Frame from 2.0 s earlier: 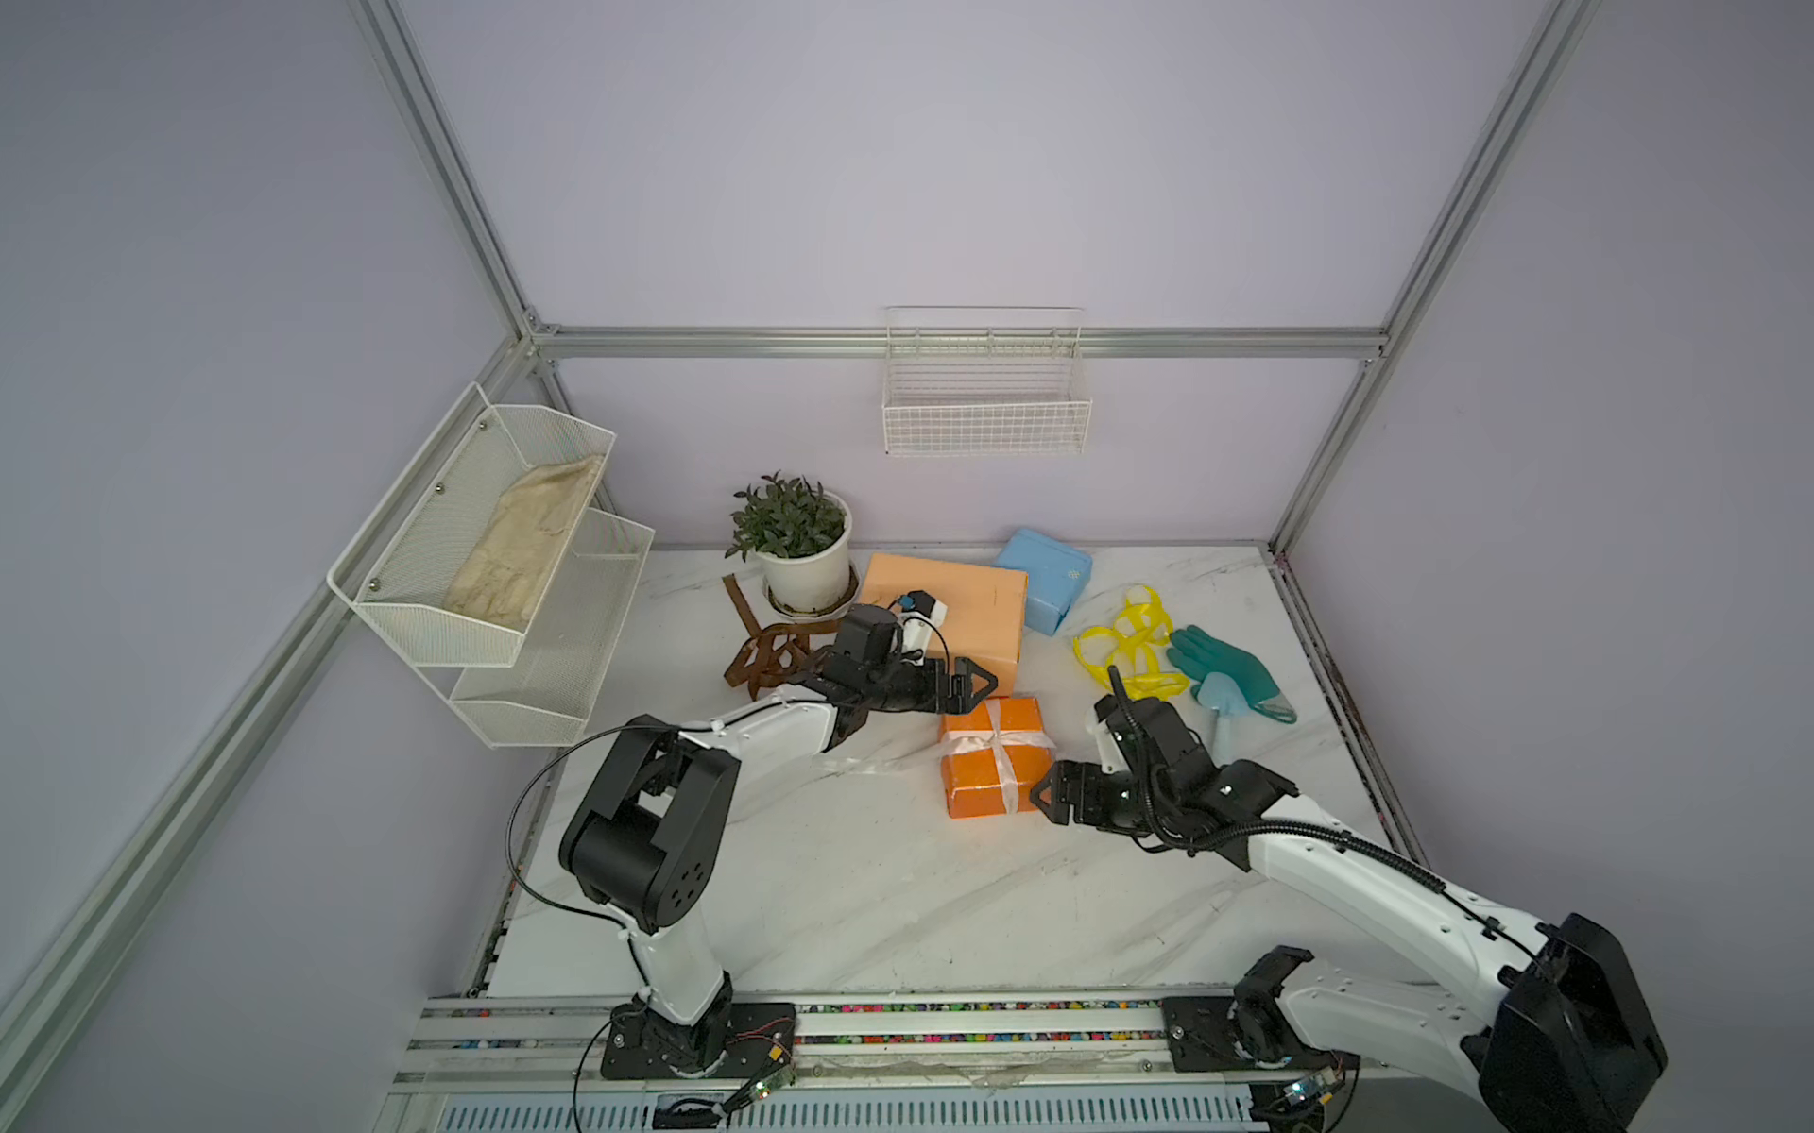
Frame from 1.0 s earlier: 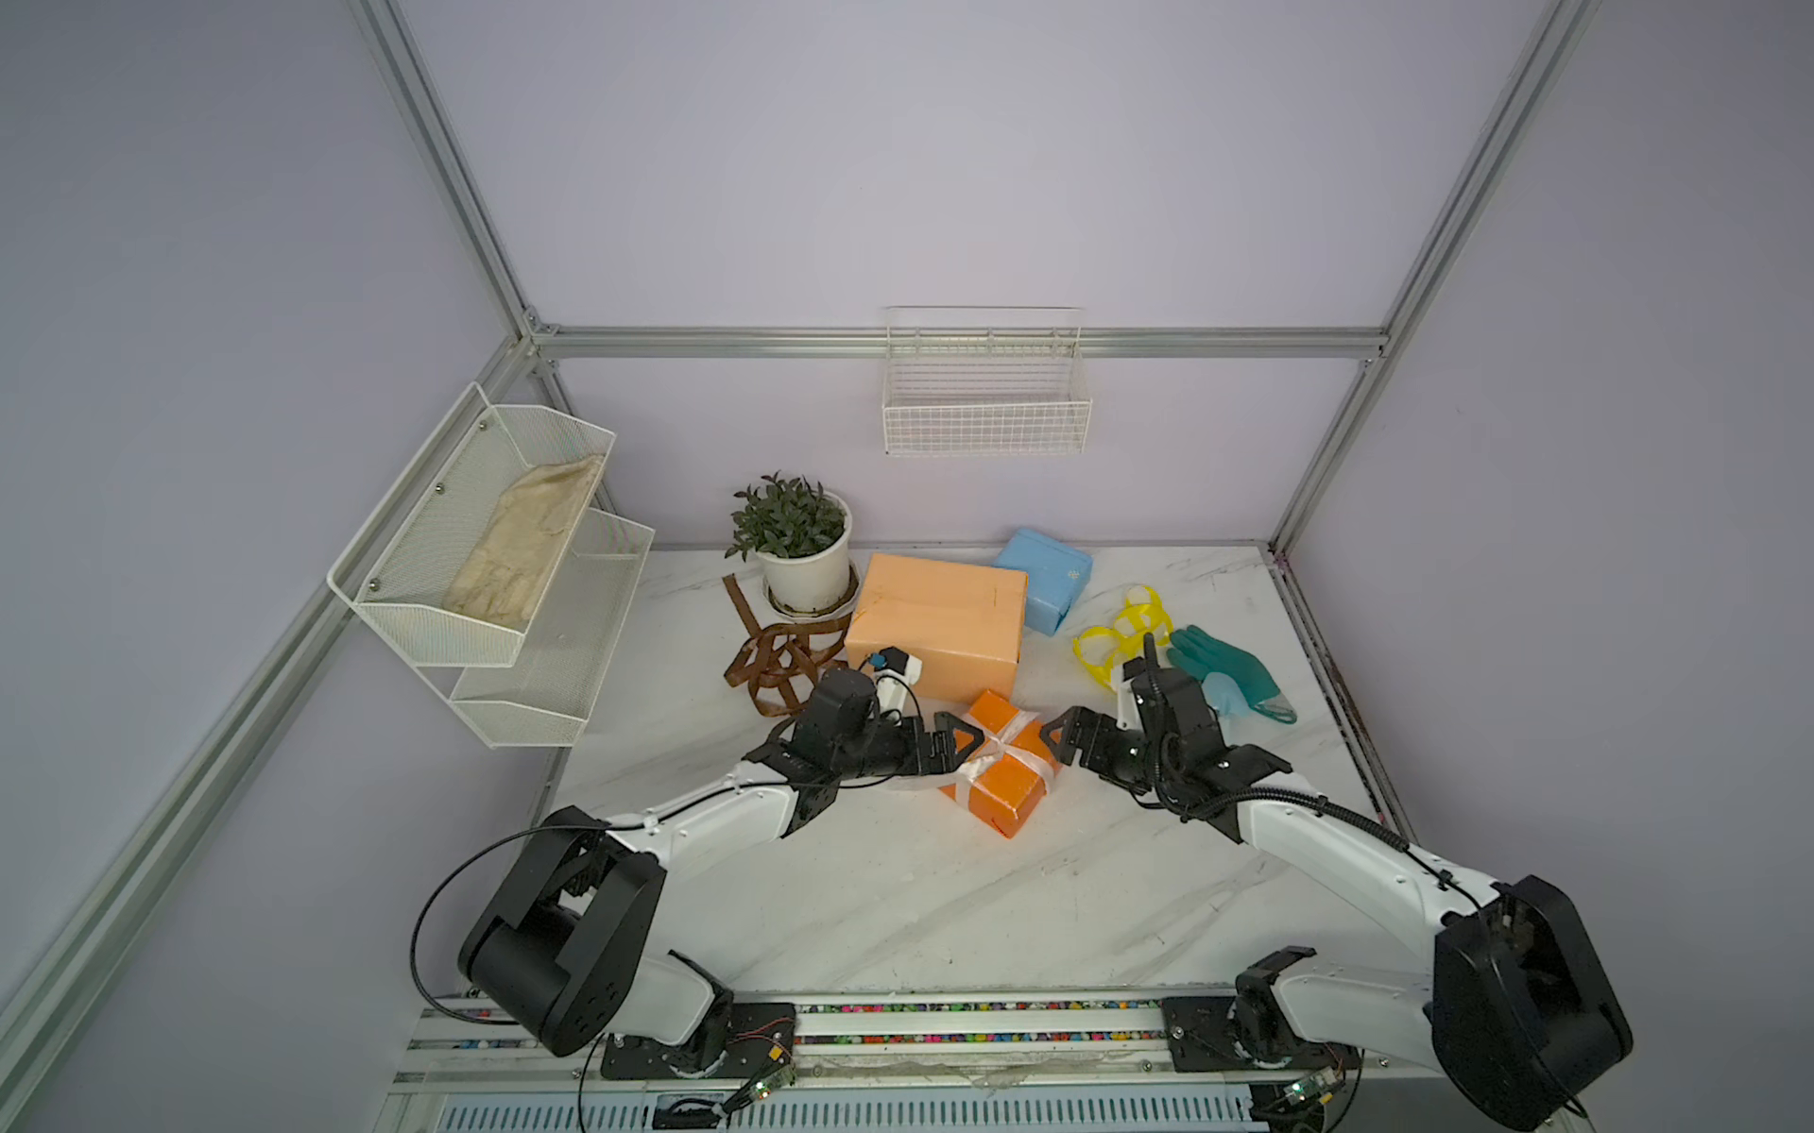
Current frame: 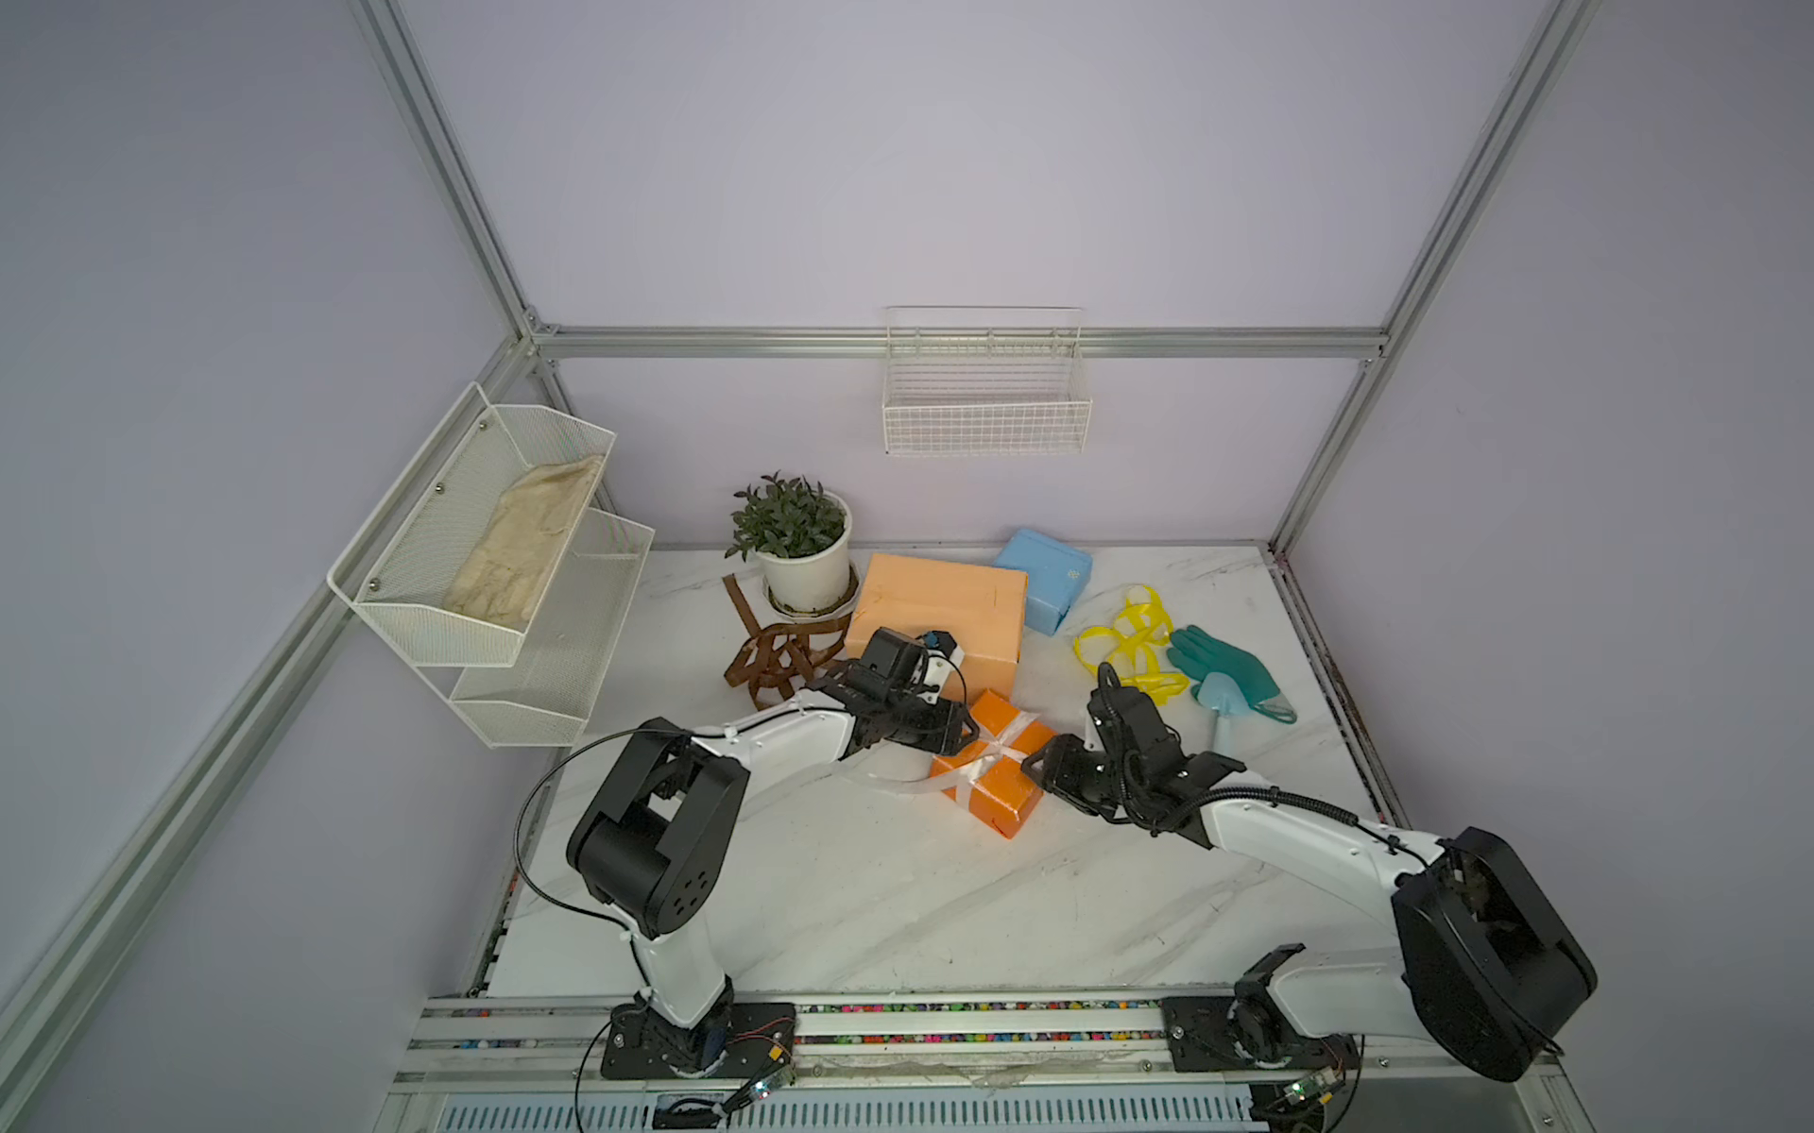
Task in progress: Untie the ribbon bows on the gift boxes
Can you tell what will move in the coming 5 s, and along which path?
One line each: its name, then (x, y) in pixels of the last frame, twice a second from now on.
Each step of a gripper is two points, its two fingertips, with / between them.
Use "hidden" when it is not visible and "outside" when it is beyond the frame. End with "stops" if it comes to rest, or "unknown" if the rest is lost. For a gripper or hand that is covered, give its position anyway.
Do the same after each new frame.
robot's left gripper: (953, 728)/(979, 734) (951, 718)/(956, 719) (912, 723)/(921, 723) (927, 719)/(958, 729) (969, 698)/(1001, 725) (975, 706)/(1004, 736) (994, 714)/(1005, 726) (970, 711)/(972, 713) (880, 722)/(884, 722) (866, 727)/(904, 726) (934, 709)/(974, 731)
robot's right gripper: (1025, 766)/(1049, 779) (1056, 763)/(1058, 765) (1057, 762)/(1086, 777) (1031, 736)/(1068, 738) (1021, 750)/(1054, 745) (1023, 742)/(1047, 737) (1019, 746)/(1047, 741) (1069, 758)/(1071, 759) (1129, 823)/(1131, 825) (1093, 758)/(1139, 773) (1018, 737)/(1057, 733)

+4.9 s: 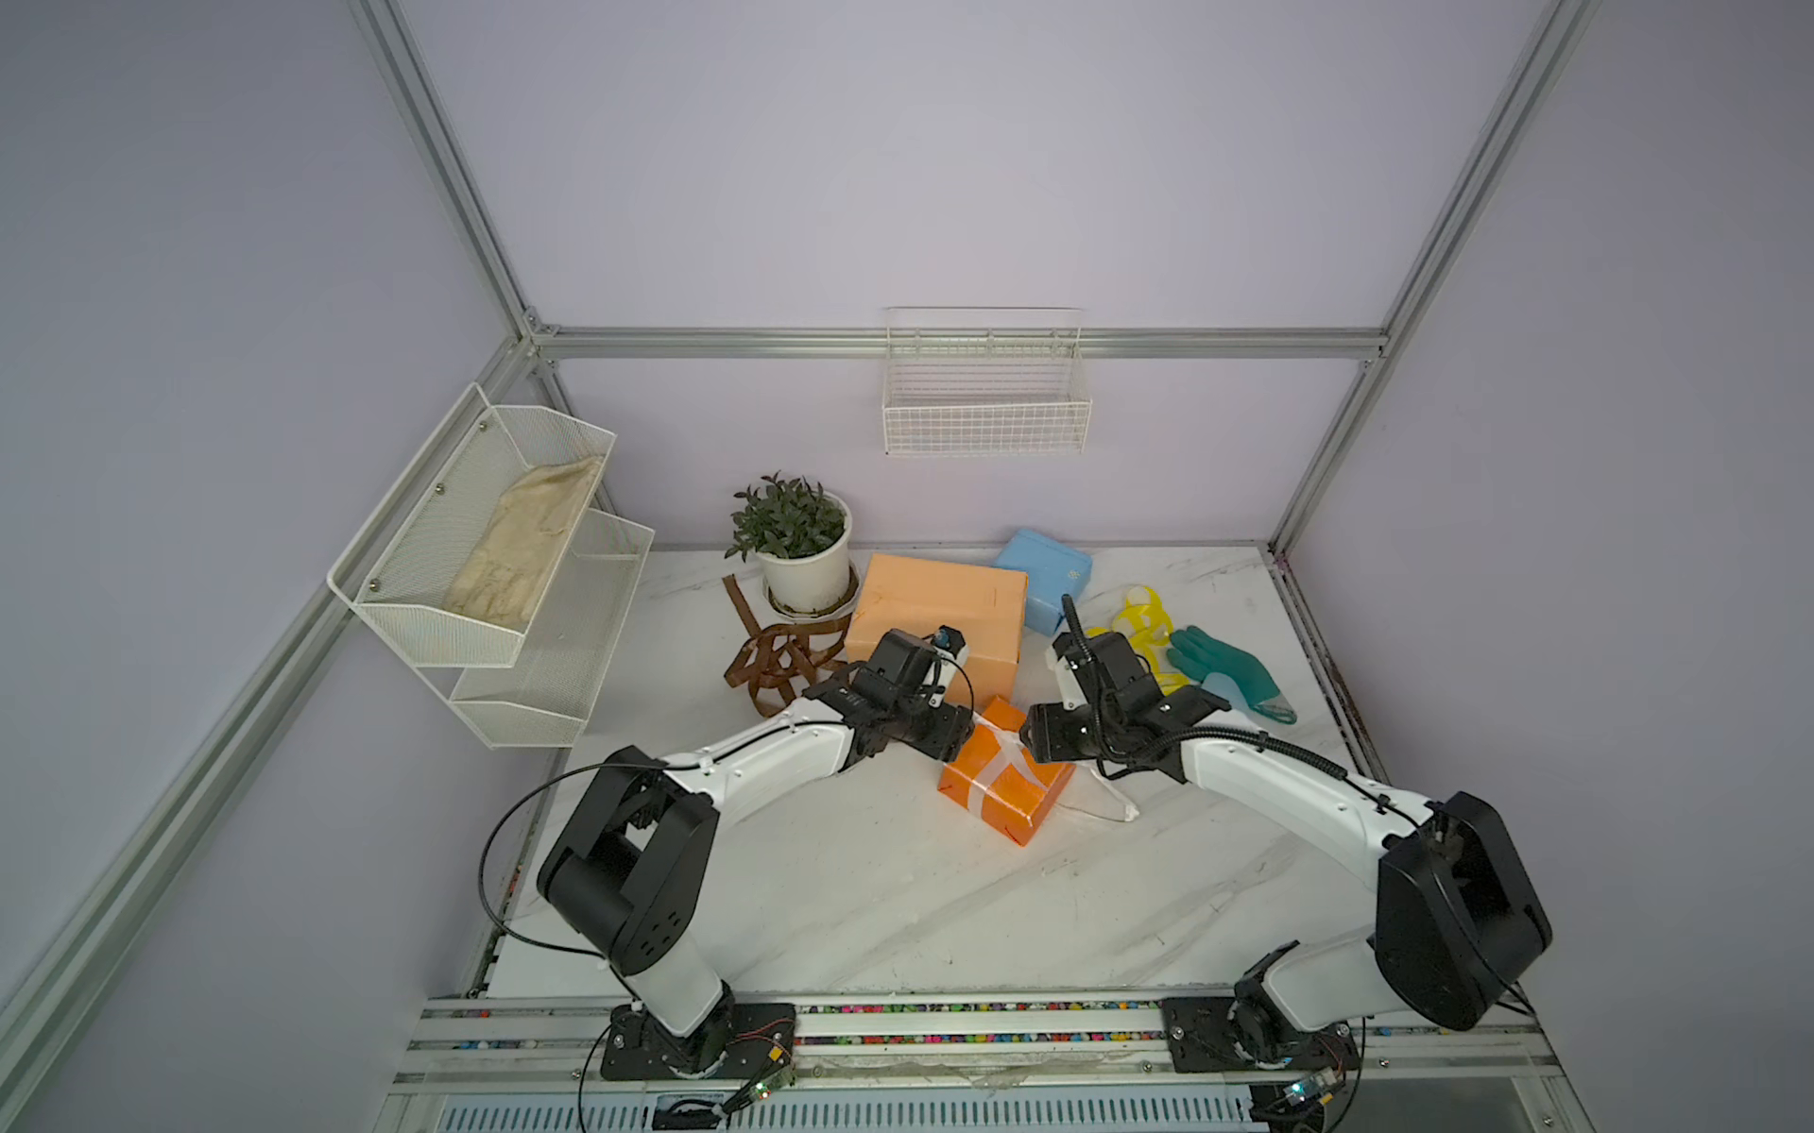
robot's left gripper: (931, 709)/(972, 730) (952, 709)/(960, 714) (940, 702)/(956, 710) (952, 697)/(988, 715) (972, 691)/(1015, 703) (988, 696)/(1013, 703) (939, 698)/(942, 699) (899, 727)/(914, 727) (927, 721)/(948, 721) (946, 738)/(966, 739) (969, 775)/(989, 776)
robot's right gripper: (1021, 735)/(1060, 732) (1035, 737)/(1038, 736) (1077, 777)/(1080, 778) (1135, 822)/(1163, 838) (1079, 768)/(1145, 796) (1038, 728)/(1098, 745) (1028, 726)/(1078, 734) (1008, 701)/(1030, 700) (1025, 679)/(1063, 672) (1028, 715)/(1097, 715) (1015, 760)/(1073, 778)

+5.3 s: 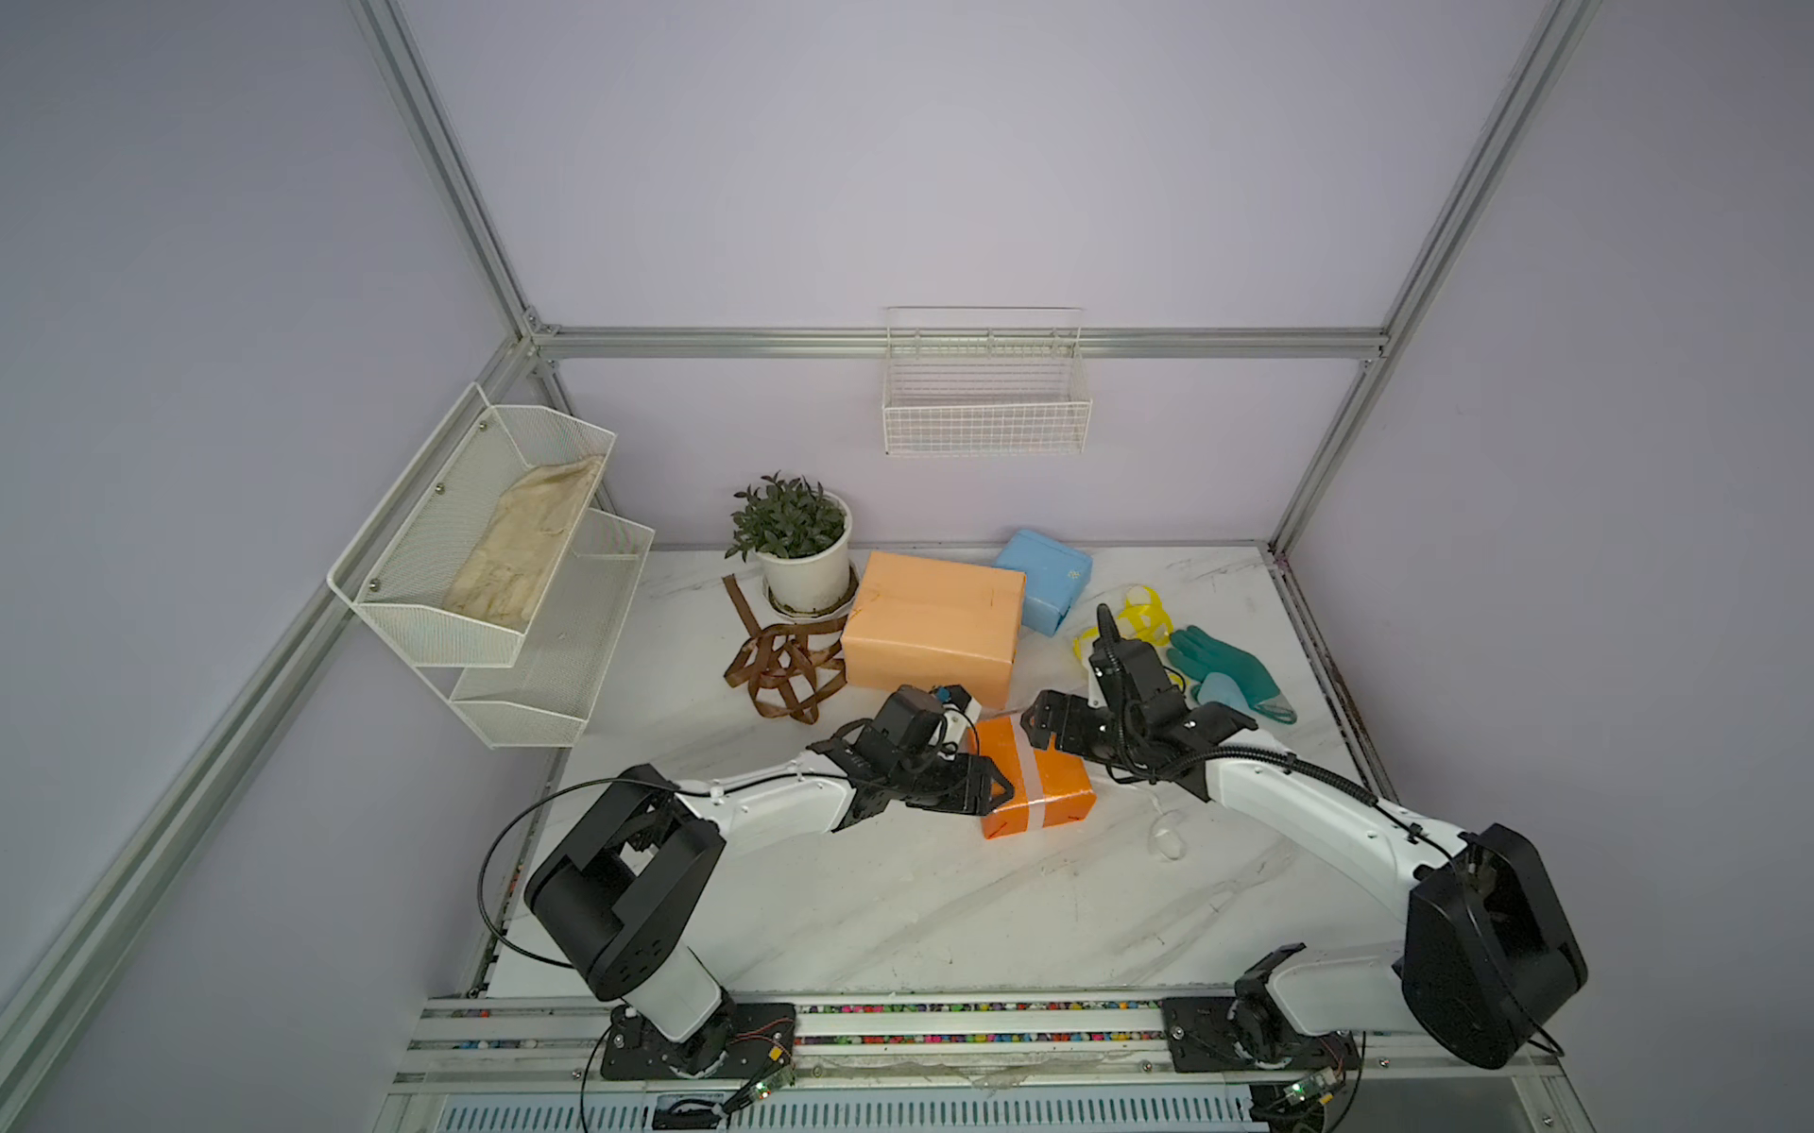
small orange gift box: (1032, 773) (1032, 773) (1032, 773) (1032, 773) (1026, 769) (1012, 760) (1001, 751) (998, 751) stops
white ribbon: (1046, 787) (1047, 787) (1049, 793) (1049, 796) (1041, 789) (1024, 773) (1012, 756) (1003, 756) (1001, 750) (998, 708) (1003, 688)
robot's left gripper: (976, 790)/(1013, 792) (940, 731)/(995, 731) (946, 760)/(992, 760) (944, 764)/(989, 766) (945, 764)/(990, 766) (938, 767)/(995, 768) (922, 757)/(979, 755) (941, 725)/(995, 723) (951, 740)/(1003, 737) (944, 734)/(997, 734) (915, 757)/(971, 758)
robot's right gripper: (1024, 718)/(1085, 735) (1042, 703)/(1087, 708) (1016, 758)/(1051, 756) (1009, 758)/(1039, 754) (1013, 756)/(1016, 755) (992, 733)/(994, 733) (997, 700)/(999, 701) (992, 691)/(994, 692) (992, 674)/(993, 675) (1022, 580)/(1023, 580) (1027, 602)/(1028, 602)

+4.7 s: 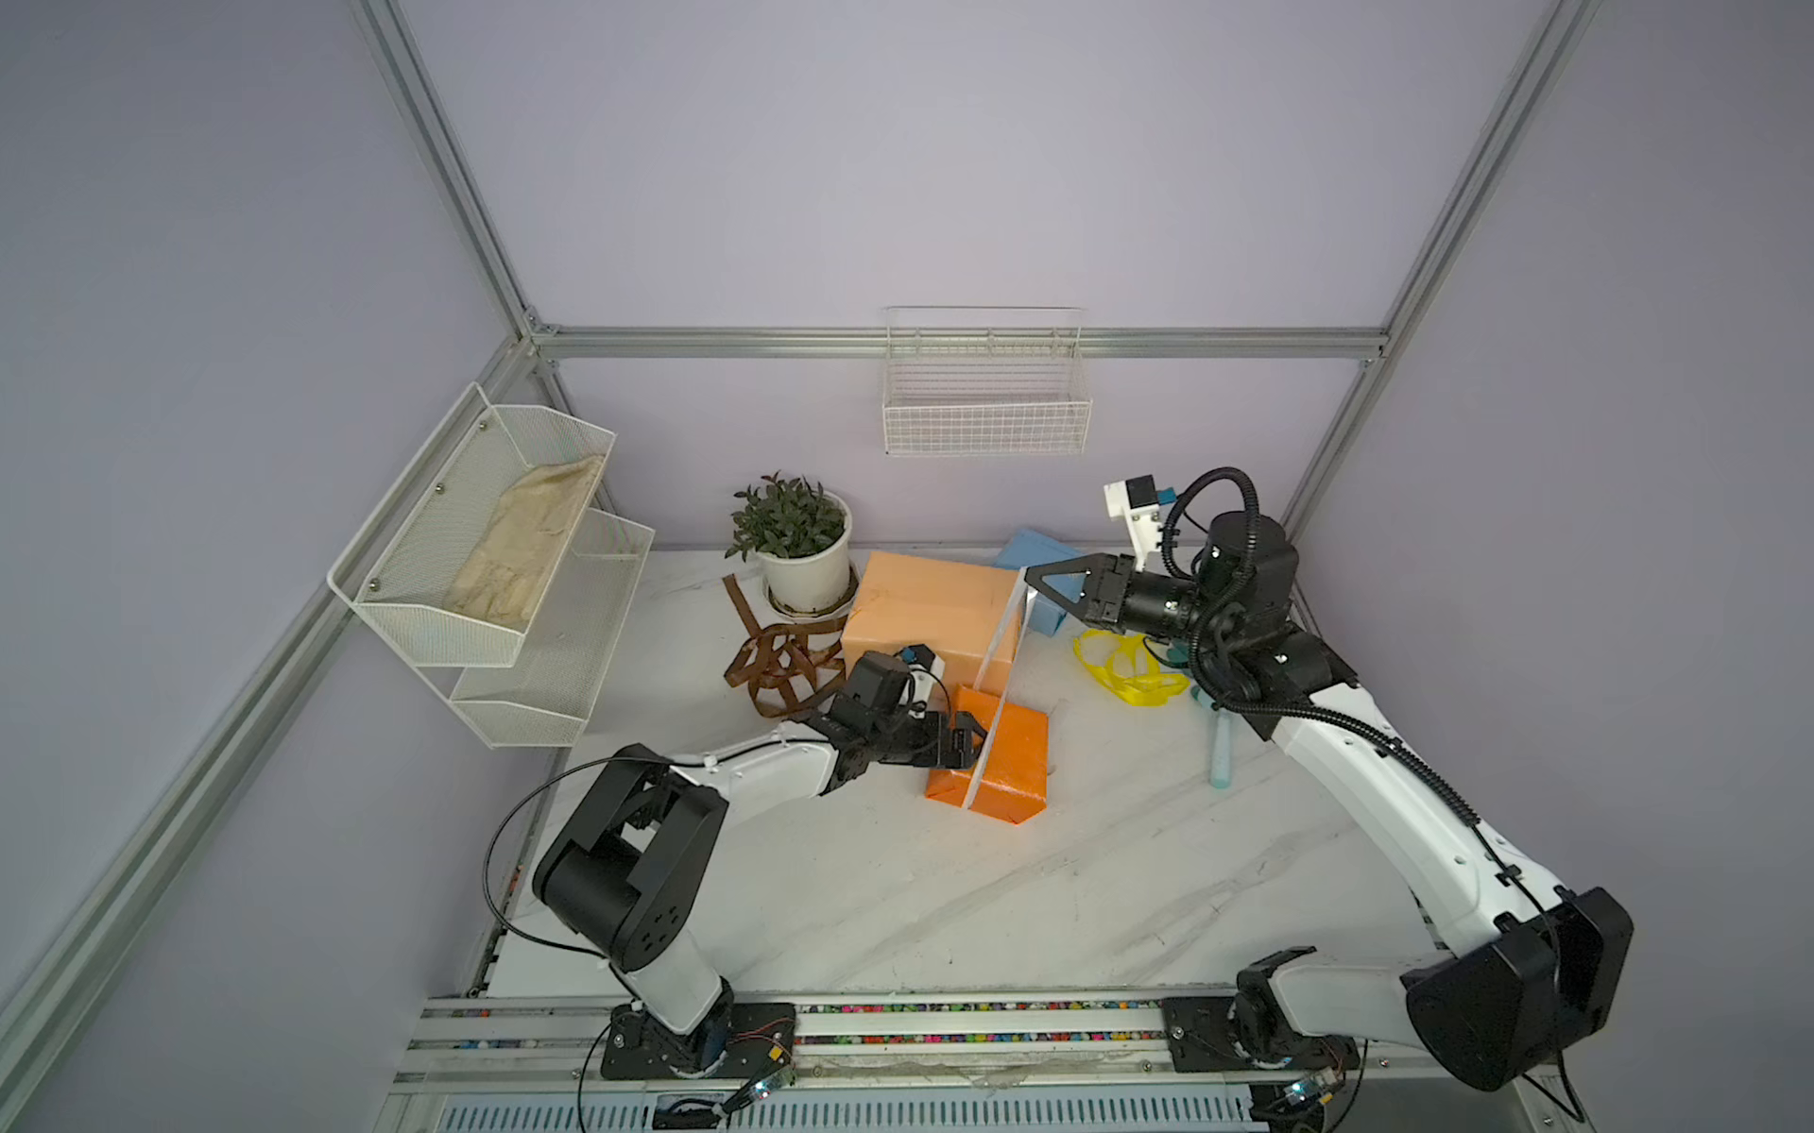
robot's left gripper: (933, 742)/(988, 743) (912, 756)/(969, 758) (913, 755)/(970, 757) (912, 728)/(969, 740) (962, 704)/(1006, 746) (981, 687)/(1023, 730) (992, 671)/(1034, 714) (1005, 660)/(1046, 701) (1027, 689)/(1038, 701) (1027, 690)/(1039, 703) (1018, 662)/(1044, 683)
robot's right gripper: (1029, 574)/(1030, 575) (1031, 587)/(1032, 588) (1040, 546)/(1041, 547) (1038, 543)/(1039, 544) (1034, 541)/(1035, 542) (1033, 556)/(1034, 557) (1043, 612)/(1043, 613) (1048, 628)/(1048, 629) (1056, 586)/(1056, 587) (1071, 568)/(1071, 569) (1066, 609)/(1066, 610)

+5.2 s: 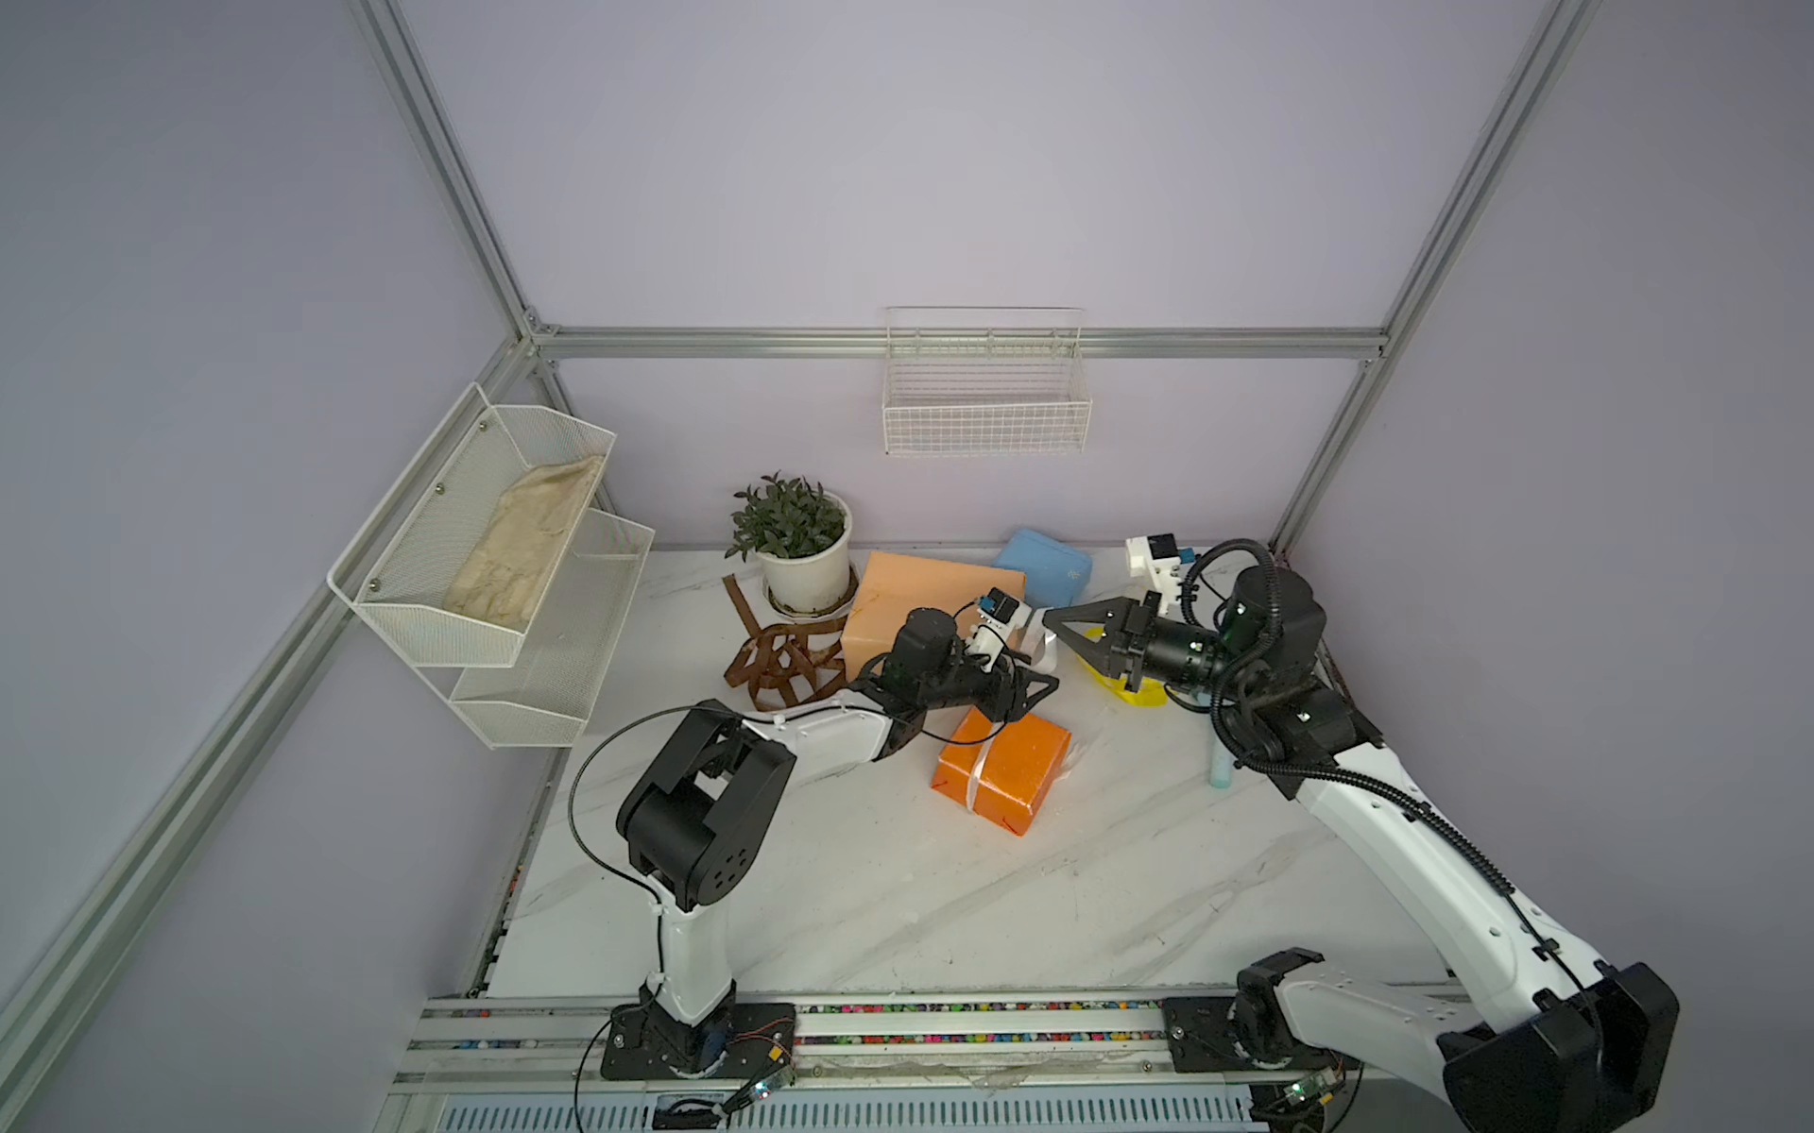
white ribbon: (1001, 722) (1003, 720) (1008, 725) (1015, 734) (1013, 705) (1026, 681) (1035, 679) (1021, 700) (1015, 697) (1015, 674) (1015, 651)
robot's left gripper: (1032, 662)/(1058, 684) (1014, 647)/(1051, 671) (999, 628)/(1053, 658) (1055, 638)/(1101, 671) (1075, 660)/(1077, 661) (1045, 685)/(1047, 686) (1044, 708)/(1045, 710) (1036, 711)/(1038, 712) (1046, 692)/(1047, 692) (1053, 683)/(1054, 684) (1068, 607)/(1070, 607)
robot's right gripper: (1046, 618)/(1046, 619) (1052, 616)/(1053, 617) (1047, 620)/(1048, 622) (1040, 621)/(1041, 623) (1039, 619)/(1039, 621) (1104, 595)/(1105, 597) (1124, 616)/(1125, 617) (1104, 628)/(1145, 660) (1039, 747)/(1081, 760) (1009, 751)/(1059, 761) (1010, 738)/(1065, 751)

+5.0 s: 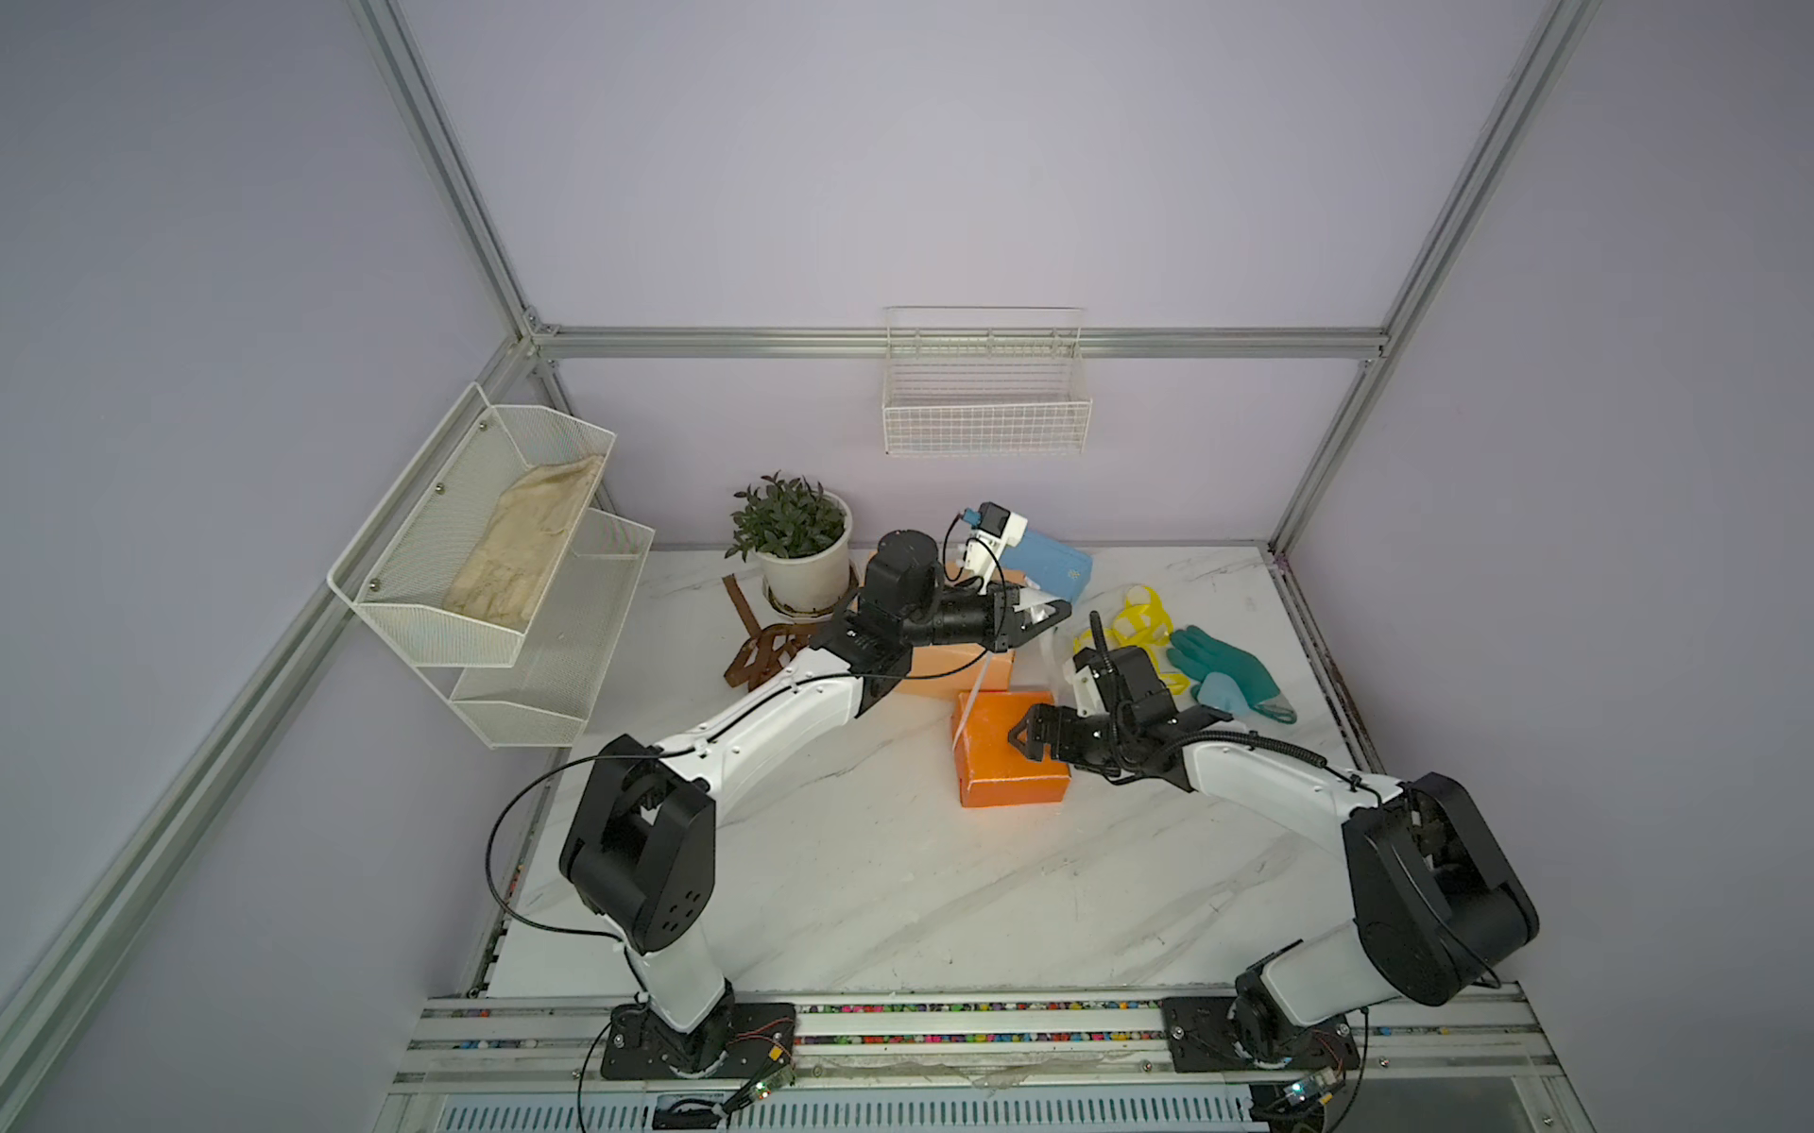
white ribbon: (1015, 651) (989, 617) (884, 569) (802, 530) (785, 603) (794, 663) (796, 687) (820, 704) (831, 718) (821, 734) (808, 745)
robot's left gripper: (1068, 607)/(1070, 607) (1011, 535)/(1013, 535) (872, 460)/(874, 460) (778, 380)/(780, 380) (788, 484)/(790, 484) (805, 575)/(807, 575) (807, 599)/(809, 598) (797, 626)/(833, 607) (744, 656)/(791, 625) (721, 649)/(771, 617) (707, 648)/(755, 612)
robot's right gripper: (1010, 738)/(1065, 751) (1017, 734)/(1074, 745) (1016, 735)/(1075, 745) (1015, 723)/(1074, 734) (1012, 687)/(1063, 688) (885, 724)/(923, 692) (765, 722)/(797, 679) (837, 697)/(840, 695) (949, 699)/(951, 698) (807, 739)/(809, 738) (810, 754)/(868, 722)

